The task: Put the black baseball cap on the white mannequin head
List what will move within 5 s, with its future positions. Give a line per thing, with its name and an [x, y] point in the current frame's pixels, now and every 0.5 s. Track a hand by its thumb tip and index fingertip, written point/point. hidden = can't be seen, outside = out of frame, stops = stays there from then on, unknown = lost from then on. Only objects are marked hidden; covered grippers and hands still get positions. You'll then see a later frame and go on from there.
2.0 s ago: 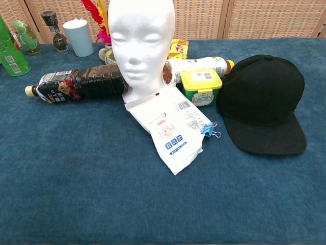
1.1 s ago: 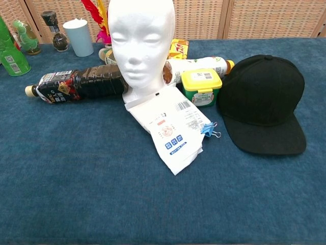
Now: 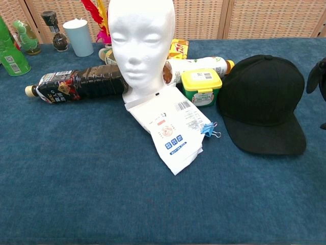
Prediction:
black baseball cap: [262, 104] [262, 104] [262, 104] [262, 104] [262, 103] [259, 82] [255, 63] [258, 58] [265, 55] [269, 50] [267, 35]
five-fingered robot hand: [321, 127]/[309, 92] [298, 141]/[294, 115] [286, 158]/[279, 136] [278, 157]/[271, 140] [273, 156]/[269, 138] [274, 125]/[272, 113] [276, 90]/[273, 75] [271, 80]/[270, 67] [275, 67]/[275, 55] [283, 45]/[281, 31] [292, 22]/[288, 7]

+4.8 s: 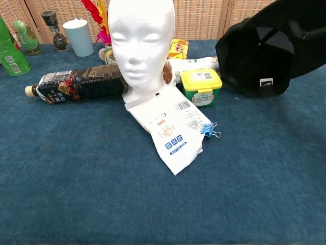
black baseball cap: [270, 45] [264, 21] [253, 1] [227, 0] [212, 0] [200, 0] [192, 0] [187, 0] [194, 0] [181, 0] [164, 0]

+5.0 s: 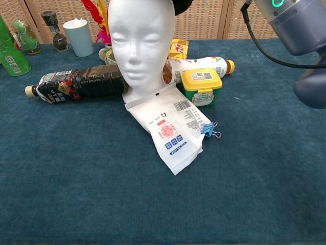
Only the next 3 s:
black baseball cap: [164, 0] [154, 0] [150, 3] [148, 6] [147, 10] stops
five-fingered robot hand: outside outside outside [157, 15]/[142, 1] [159, 26]/[143, 3] [178, 32]/[166, 0] [226, 42]/[206, 5]

